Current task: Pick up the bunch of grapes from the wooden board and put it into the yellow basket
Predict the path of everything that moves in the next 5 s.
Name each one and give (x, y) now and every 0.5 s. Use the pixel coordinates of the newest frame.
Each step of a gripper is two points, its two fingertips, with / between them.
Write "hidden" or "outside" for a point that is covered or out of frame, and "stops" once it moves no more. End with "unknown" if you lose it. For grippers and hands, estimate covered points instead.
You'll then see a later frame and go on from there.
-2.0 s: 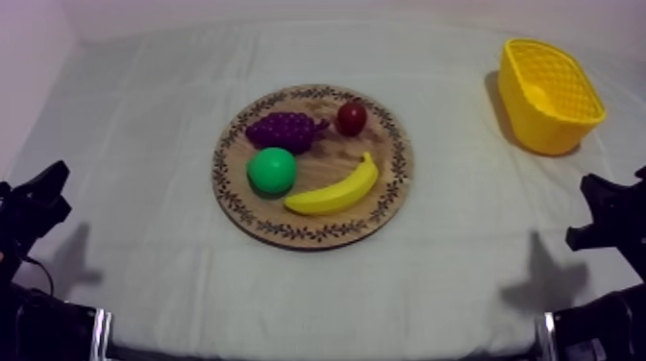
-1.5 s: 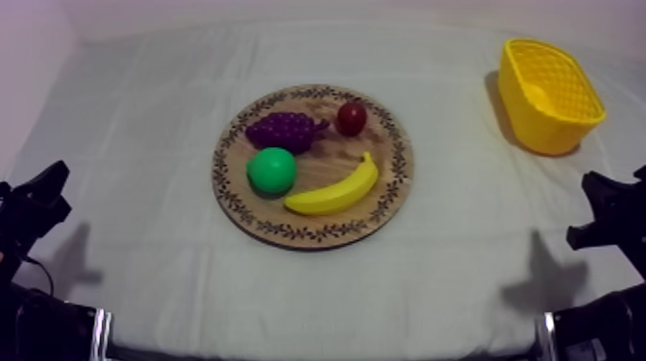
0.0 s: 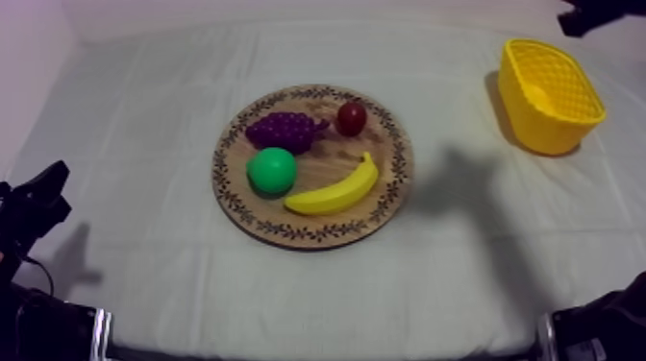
robot's right gripper: outside outside outside (338, 31)/(338, 30) (326, 48)/(326, 48) (319, 64)/(323, 57) (317, 79)/(333, 42) (315, 93)/(330, 51) (306, 120)/(317, 79) (297, 140)/(307, 103) (299, 140)/(307, 110)

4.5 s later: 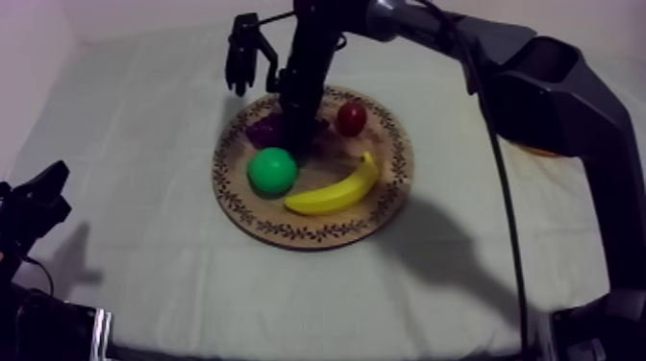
purple grape bunch: (286, 132) (284, 121) (308, 74) (369, 21) (466, 15) (522, 24) (552, 43) (552, 59) (551, 75) (551, 112) (549, 111)
robot's right gripper: (297, 140)/(307, 103) (299, 140)/(307, 110) (321, 92)/(332, 62) (374, 37)/(394, 12) (463, 18)/(491, 1) (517, 31)/(552, 23) (537, 49)/(574, 49) (542, 70)/(577, 70) (536, 84)/(570, 82) (539, 74)/(583, 72) (569, 65)/(609, 64)

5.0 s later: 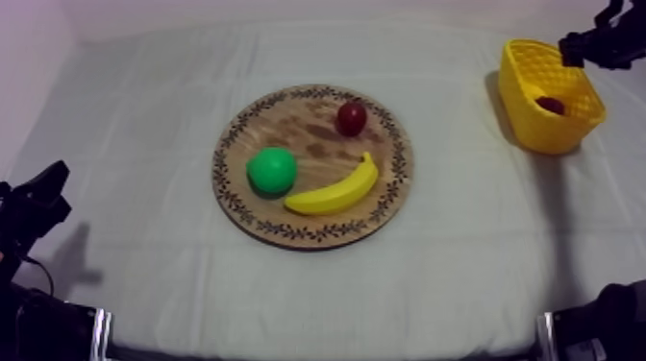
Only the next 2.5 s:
robot's right gripper: (569, 65)/(609, 64) (589, 91)/(626, 88) (590, 142)/(623, 135) (584, 181)/(603, 175) (594, 182)/(595, 182) (593, 185)/(595, 185)

